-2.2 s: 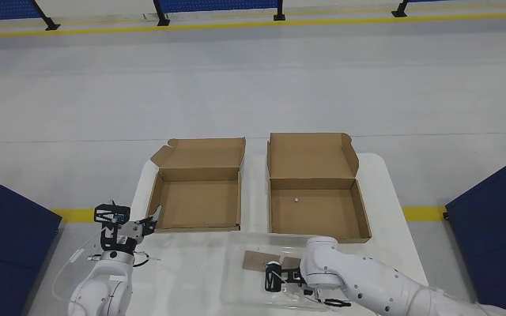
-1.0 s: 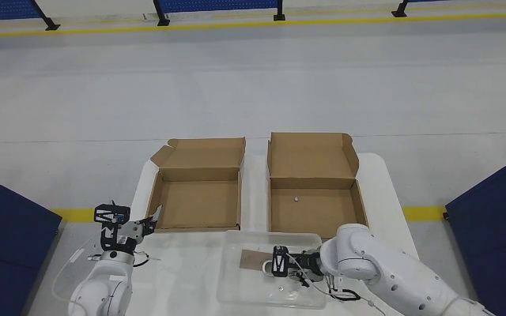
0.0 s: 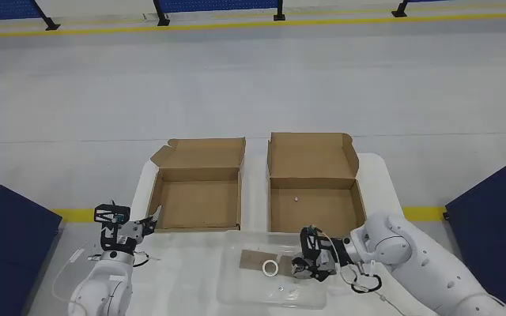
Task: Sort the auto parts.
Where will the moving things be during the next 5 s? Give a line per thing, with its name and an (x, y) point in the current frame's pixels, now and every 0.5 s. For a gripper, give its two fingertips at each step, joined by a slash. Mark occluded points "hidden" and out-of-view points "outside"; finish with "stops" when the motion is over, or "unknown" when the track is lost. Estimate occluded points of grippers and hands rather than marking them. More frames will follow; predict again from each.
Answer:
L-shaped metal part: (294, 270) (293, 272) (297, 251) (297, 249) (321, 237) (337, 233) (339, 224) (343, 198) (346, 186) (369, 174) (387, 162)
robot's right gripper: (294, 276)/(293, 268) (293, 277)/(292, 269) (299, 256)/(296, 249) (299, 256)/(296, 249) (323, 239)/(318, 234) (347, 233)/(339, 227) (346, 224)/(337, 218) (359, 192)/(345, 189) (357, 182)/(342, 180) (393, 157)/(373, 161) (398, 152)/(376, 157)

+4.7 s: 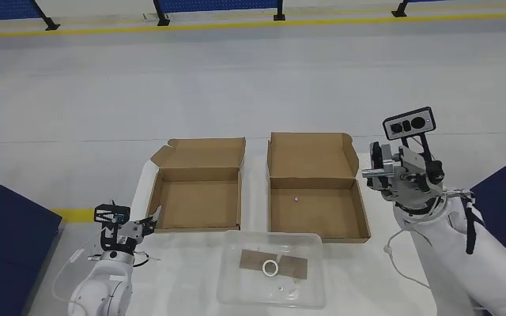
L-shaped metal part: (380, 167) (392, 159) (408, 155) (424, 152) (407, 158) (376, 167) (421, 156) (399, 162) (381, 175) (370, 186) (358, 185)
robot's right gripper: (398, 153)/(377, 158) (409, 145)/(386, 151) (420, 142)/(397, 148) (414, 145)/(391, 151) (434, 139)/(409, 145) (395, 154)/(374, 159) (440, 141)/(414, 147) (439, 138)/(414, 144) (383, 171)/(372, 174) (378, 180)/(371, 181) (355, 177)/(358, 177)

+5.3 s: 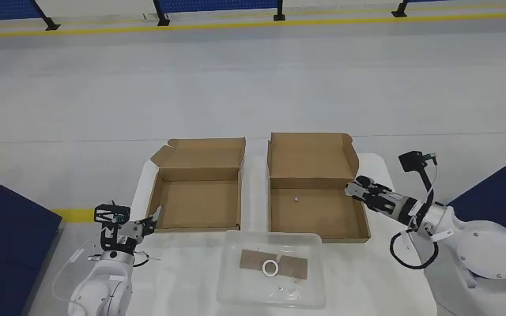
L-shaped metal part: (350, 189) (347, 195) (341, 207) (341, 208) hidden hidden hidden hidden hidden hidden hidden
robot's right gripper: (346, 185)/(350, 184) (343, 193)/(348, 193) (337, 206)/(344, 206) (339, 212)/(346, 212) (338, 210)/(344, 211) (336, 211)/(342, 212) (334, 211)/(340, 212) (333, 212)/(339, 212) (329, 210)/(344, 211) (319, 208)/(361, 209) (313, 209)/(354, 202)

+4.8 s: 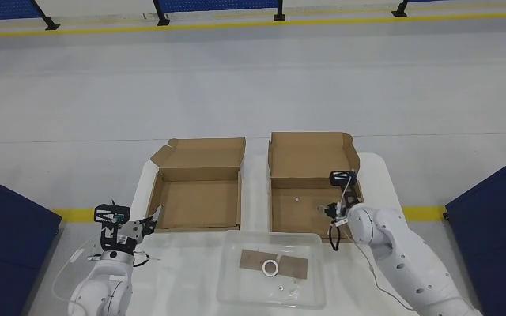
robot's right gripper: (317, 208)/(358, 206) (308, 219)/(348, 204) (299, 234)/(336, 208) (293, 255)/(323, 213) (281, 276)/(305, 228) (283, 295)/(298, 242) (281, 300)/(295, 248) (280, 298)/(293, 250) (281, 291)/(285, 271) (280, 295)/(283, 277) (281, 295)/(283, 282)

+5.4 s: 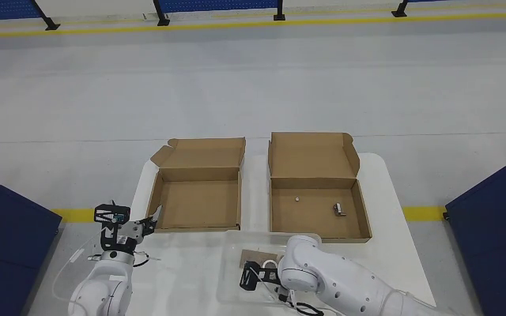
small silver bolt: hidden hidden hidden hidden (300, 262) (301, 257) (309, 257) (326, 256) (374, 252) (395, 239) (410, 197)
robot's right gripper: (279, 296)/(281, 285) (282, 285)/(282, 284) (283, 278)/(284, 277) (290, 265)/(291, 264) (300, 264)/(300, 263) (304, 258)/(304, 257) (319, 252)/(318, 252) (327, 257)/(326, 257) (381, 249)/(379, 249) (410, 237)/(407, 238) (414, 197)/(412, 198)

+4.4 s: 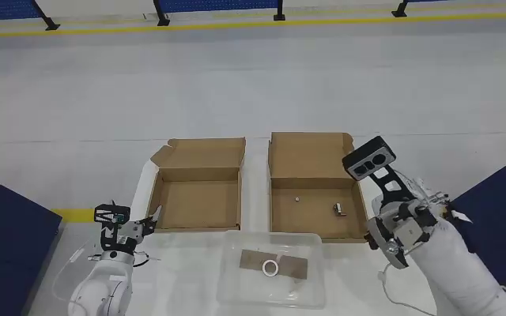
small silver bolt: (392, 249) (409, 198) (416, 194) (402, 190) (432, 185) (444, 184) (432, 188) (429, 190) (430, 188) (381, 190) (329, 209)
robot's right gripper: (397, 246)/(395, 247) (413, 199)/(411, 200) (420, 194)/(417, 195) (407, 191)/(405, 192) (418, 193)/(416, 195) (450, 186)/(448, 187) (439, 188)/(437, 190) (418, 195)/(416, 197) (452, 190)/(450, 191) (374, 192)/(372, 193) (331, 214)/(330, 215)

